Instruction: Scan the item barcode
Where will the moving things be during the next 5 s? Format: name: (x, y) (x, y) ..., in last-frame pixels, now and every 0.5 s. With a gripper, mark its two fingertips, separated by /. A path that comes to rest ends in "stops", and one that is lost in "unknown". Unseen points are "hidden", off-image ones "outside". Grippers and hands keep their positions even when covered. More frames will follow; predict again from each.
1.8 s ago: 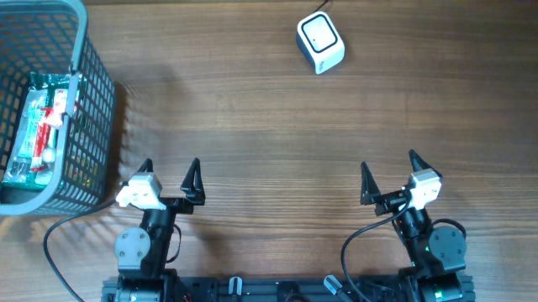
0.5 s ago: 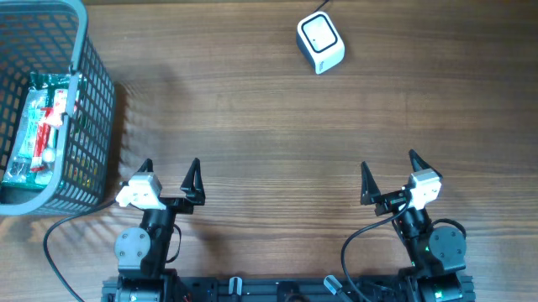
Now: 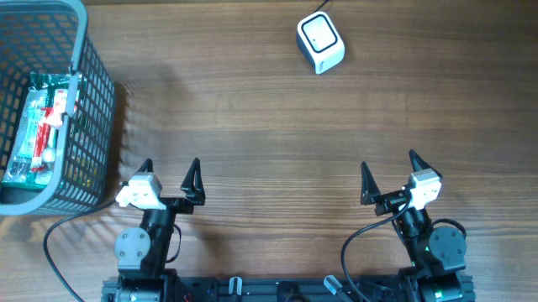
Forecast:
robot's left gripper: (153, 160)/(194, 160) (153, 160)/(194, 160) (151, 157)/(192, 158) (145, 148)/(189, 154) (121, 146)/(178, 166) (88, 88)/(155, 98) (45, 21)/(112, 5) outside/(6, 42) outside outside/(17, 97) outside/(7, 108)

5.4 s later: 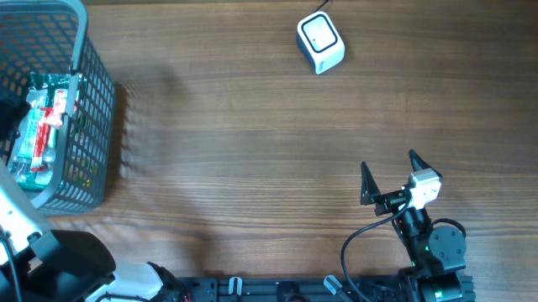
yellow oil bottle with silver cap: (70, 168) (70, 168) (70, 168) (70, 168) (70, 168) (70, 168) (39, 132) (14, 64) (86, 21) (220, 45) (271, 86)
robot's left gripper: outside/(16, 117) (22, 169)/(53, 131) (47, 176)/(73, 144) (54, 174)/(75, 148) (56, 174)/(77, 147) (61, 169)/(75, 151) (40, 149)/(53, 133) outside (49, 13)/(69, 2) (197, 39)/(216, 37) (255, 74)/(273, 69)

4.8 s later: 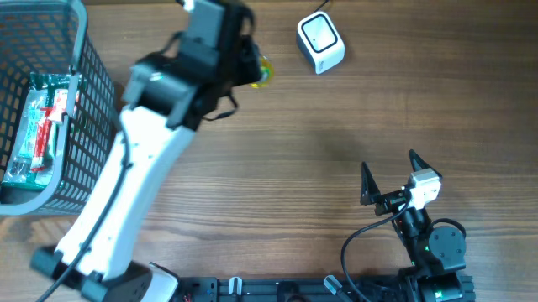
yellow oil bottle with silver cap: (256, 70) (293, 111) hidden hidden hidden hidden hidden hidden (317, 144) stops
robot's left gripper: (234, 59)/(253, 54) (278, 95)/(295, 91) (300, 119)/(314, 113) (311, 136)/(325, 129) (310, 137)/(326, 129) (299, 143)/(335, 125) (291, 121)/(333, 114) (293, 96)/(332, 122) (310, 115)/(341, 143) (309, 119)/(340, 147) (318, 124)/(334, 138)

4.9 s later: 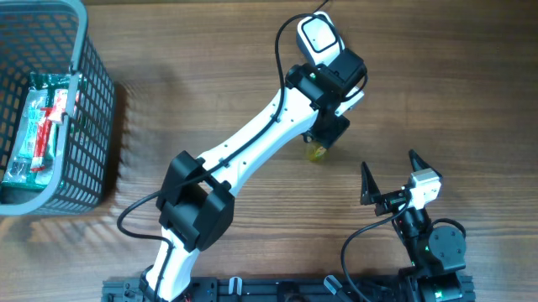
yellow oil bottle with silver cap: (317, 144) (317, 144) (319, 143) (325, 147) stops
robot's left gripper: (318, 125)/(333, 138) (319, 129)/(333, 141) (320, 132)/(328, 137) (325, 137)/(334, 139) (324, 140)/(338, 141) (308, 132)/(350, 137) (238, 43)/(289, 40) outside/(26, 17) (8, 113)/(41, 74) (39, 120)/(68, 84) (59, 133)/(85, 99)

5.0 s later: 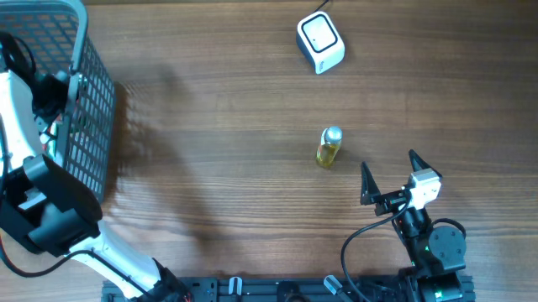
jar with green lid: (82, 127) (82, 127) (82, 127) (82, 127) (82, 127) (82, 127) (80, 119) (63, 81) (46, 44) (82, 9) hidden
robot's left gripper: (59, 133)/(85, 99) (67, 139)/(91, 108) (69, 136)/(90, 110) (73, 131)/(86, 115) (49, 104)/(59, 90) (35, 110)/(56, 81) (69, 140)/(91, 112) (79, 134)/(89, 122) (16, 79)/(27, 63) (77, 17)/(93, 2) (288, 56)/(308, 55)

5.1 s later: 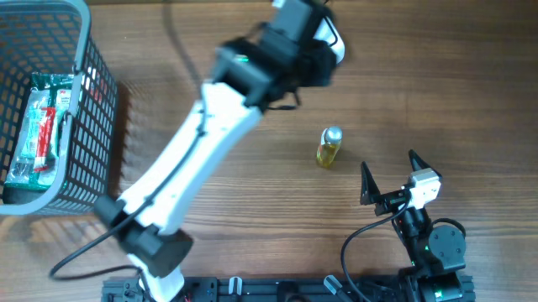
robot's left gripper: (310, 62)/(330, 62) (374, 93)/(393, 98) (381, 119)/(398, 126) (375, 132)/(392, 139) (373, 135)/(390, 143) (367, 139)/(383, 147) (359, 137)/(384, 148) (357, 94)/(392, 106) outside outside/(28, 16) (31, 91)/(61, 71)

